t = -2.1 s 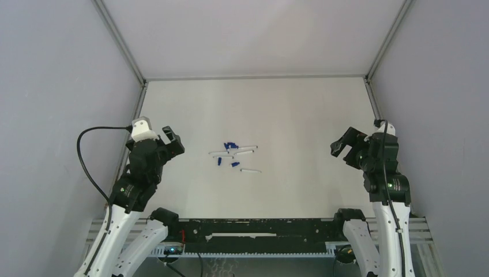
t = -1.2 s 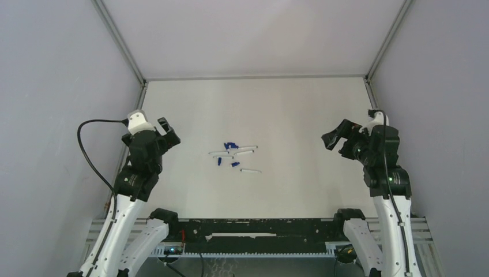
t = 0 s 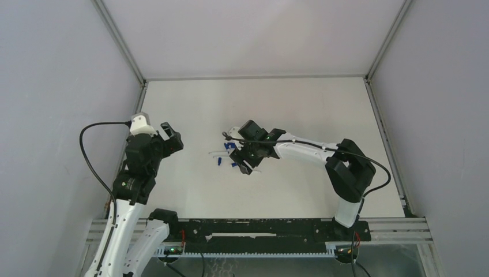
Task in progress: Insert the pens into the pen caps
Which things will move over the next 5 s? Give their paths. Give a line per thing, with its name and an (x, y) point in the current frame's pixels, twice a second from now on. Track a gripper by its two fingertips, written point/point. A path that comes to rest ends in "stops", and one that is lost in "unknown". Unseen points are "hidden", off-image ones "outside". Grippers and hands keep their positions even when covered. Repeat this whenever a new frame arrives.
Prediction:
white pen: (251, 171) (251, 171) (251, 171) (251, 171) (252, 171) (259, 165) (260, 146) (261, 157) (264, 155) (262, 155) (259, 155)
robot's left gripper: (157, 142)/(178, 134) (157, 142)/(178, 134) (157, 142)/(178, 134) (158, 142)/(179, 134) (158, 142)/(179, 134) (171, 139)/(191, 134) (192, 133)/(208, 131) (220, 139)/(234, 143) (239, 146)/(248, 154) (248, 152)/(256, 159) (254, 157)/(257, 160)
robot's right gripper: (243, 171)/(251, 160) (244, 173)/(249, 164) (247, 172)/(252, 165) (250, 174)/(254, 167) (253, 173)/(253, 172) (258, 171)/(258, 171) (259, 145)/(259, 145) (259, 157)/(259, 157) (265, 153)/(265, 153) (262, 154)/(262, 154) (259, 155)/(259, 155)

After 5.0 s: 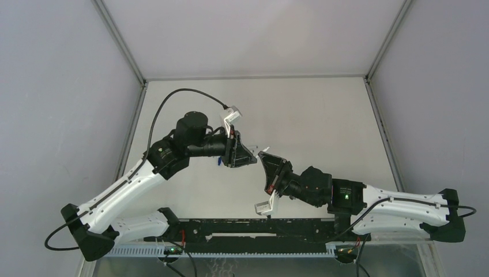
white pen: (259, 155) (258, 155) (257, 155) (243, 142) (231, 137) (221, 133) (181, 135) (164, 138) (158, 140) stops
robot's left gripper: (254, 157)/(257, 160) (257, 159)/(257, 160) (256, 159)/(256, 159) (243, 146)/(243, 146) (232, 141)/(232, 141) (224, 136)/(224, 136) (177, 138)/(177, 138) (168, 140)/(168, 140) (161, 142)/(161, 142) stops
robot's right gripper: (259, 154)/(259, 154) (257, 156)/(257, 156) (257, 157)/(256, 156) (259, 161)/(260, 152) (264, 131)/(272, 127) (250, 137)/(259, 137) (242, 161)/(248, 157) (231, 169)/(230, 156) (234, 165)/(231, 156) stops

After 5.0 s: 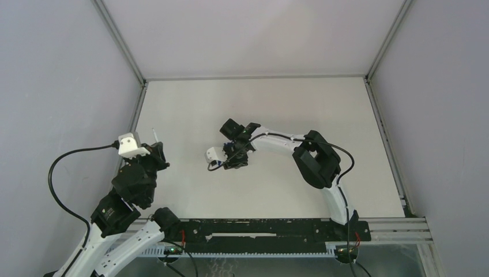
white pen: (157, 140) (157, 140) (157, 140) (157, 140) (164, 140) (182, 137) (213, 135) (241, 138) (258, 145) (263, 147) (263, 148)
blue pen cap with white end: hidden hidden hidden hidden hidden hidden hidden (296, 125) (294, 124) (284, 125) (278, 127)
robot's left gripper: (160, 142)/(160, 142) (161, 142)/(161, 142) (161, 142)/(161, 142) (161, 142)/(161, 142) (161, 142)/(161, 142) (182, 141)/(182, 141) (214, 136)/(214, 136) (243, 140)/(243, 140) (261, 149)/(261, 149) (263, 152)/(263, 152) (264, 152)/(264, 152)
robot's right gripper: (236, 167)/(233, 160) (234, 168)/(231, 161) (234, 169)/(231, 162) (234, 168)/(233, 164) (235, 167)/(235, 166) (243, 161)/(243, 160) (272, 134)/(273, 133) (295, 122)/(296, 121) (296, 120)/(297, 119) (285, 121)/(285, 120) (279, 124)/(279, 123)

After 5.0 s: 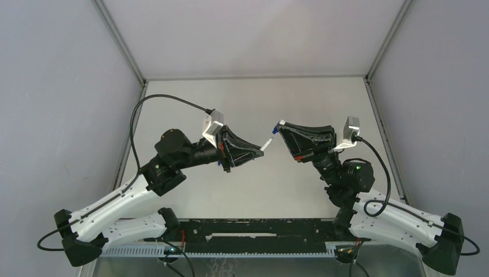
blue pen cap with white end: (278, 127) (276, 130) (276, 130) (275, 130) (274, 131) (272, 131) (271, 131) (269, 130) (267, 129) (264, 130) (262, 133)
robot's left gripper: (264, 152)/(264, 152) (262, 150)/(262, 150) (262, 150)/(262, 150) (262, 150)/(262, 150) (262, 151)/(262, 151) (261, 150)/(261, 150) (260, 149)/(260, 149) (260, 147)/(260, 147) (257, 144)/(257, 144) (255, 145)/(255, 145) (253, 148)/(253, 148)
robot's right gripper: (279, 124)/(280, 123) (277, 126)/(278, 125) (276, 127)/(277, 126) (277, 127)/(277, 126) (275, 127)/(275, 126) (273, 127)/(274, 126) (271, 128)/(271, 127) (270, 127)/(270, 126) (267, 125)/(267, 124) (262, 127)/(262, 126) (258, 131)/(258, 130)

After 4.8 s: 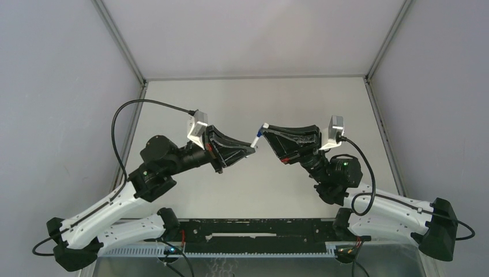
white pen: (254, 144) (253, 149) (252, 154) (251, 153) (248, 144) (242, 136) (242, 134) (245, 136) (250, 137) stops
blue pen cap with white end: (262, 131) (261, 136) (260, 142) (259, 141) (253, 131) (247, 119) (246, 117) (250, 120) (256, 125) (254, 125) (252, 127)
robot's left gripper: (254, 146)/(254, 146) (253, 151)/(253, 151) (252, 156)/(252, 156) (252, 157)/(252, 157) (250, 150)/(250, 150) (245, 138)/(245, 138) (244, 137)/(244, 137) (247, 140)/(247, 140) (252, 143)/(252, 143) (252, 143)/(252, 143) (254, 141)/(256, 146)
robot's right gripper: (259, 129)/(259, 128) (258, 135)/(258, 134) (256, 142)/(256, 141) (256, 143)/(257, 143) (253, 135)/(254, 132) (241, 148)/(244, 140) (242, 143)/(246, 134) (247, 138)/(251, 130) (249, 133)/(251, 129) (249, 131)/(249, 131) (246, 134)/(246, 134)

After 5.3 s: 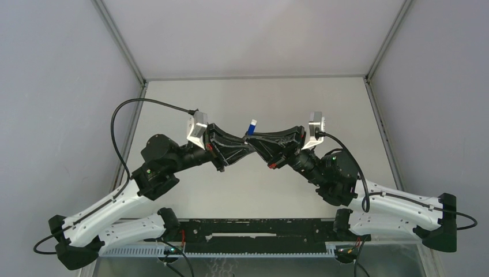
white pen: (247, 140) (247, 140) (246, 140) (248, 144) (251, 148) (251, 148) (250, 149) (249, 149) (248, 149) (243, 151) (239, 153)
blue pen cap with white end: (251, 127) (251, 127) (250, 127) (253, 132) (257, 136) (256, 136) (255, 136) (254, 137) (253, 137) hidden hidden
robot's left gripper: (257, 145)/(257, 145) (256, 145)/(256, 145) (254, 145)/(255, 145) (258, 150)/(258, 150) (260, 153)/(260, 153) (260, 153)/(260, 153) (260, 153)/(260, 153) (258, 152)/(258, 152) (256, 152)/(256, 153) (249, 151)/(249, 151) (247, 155)/(247, 155)
robot's right gripper: (245, 135)/(245, 135) (244, 147)/(250, 134) (266, 134)/(273, 122) (261, 120)/(269, 108) (254, 127)/(261, 116) (250, 129)/(254, 121) (250, 131)/(250, 130) (248, 132)/(249, 131) (244, 135)/(244, 134) (237, 137)/(238, 136) (230, 142)/(231, 140)

